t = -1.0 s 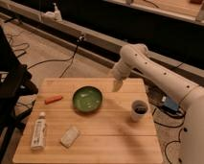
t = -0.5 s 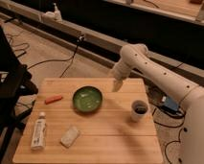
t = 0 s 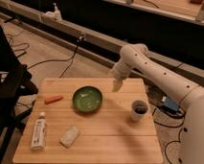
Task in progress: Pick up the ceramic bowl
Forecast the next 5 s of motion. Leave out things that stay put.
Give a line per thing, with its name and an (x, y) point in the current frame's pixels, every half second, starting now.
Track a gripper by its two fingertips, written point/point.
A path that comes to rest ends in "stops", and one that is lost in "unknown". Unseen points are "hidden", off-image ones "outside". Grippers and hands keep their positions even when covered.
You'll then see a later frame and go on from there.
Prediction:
green ceramic bowl: (88, 100) (88, 100) (88, 100) (88, 100) (88, 100) (88, 100) (88, 100) (88, 100) (88, 100) (88, 94) (88, 87)
robot's right gripper: (113, 93)/(109, 78) (113, 93)/(109, 78) (113, 93)/(109, 78) (112, 95)/(105, 81) (104, 104)/(94, 92) (97, 110)/(85, 98) (95, 114)/(83, 102) (97, 119)/(86, 107) (94, 115)/(90, 110) (93, 105)/(93, 104) (94, 95)/(94, 94)

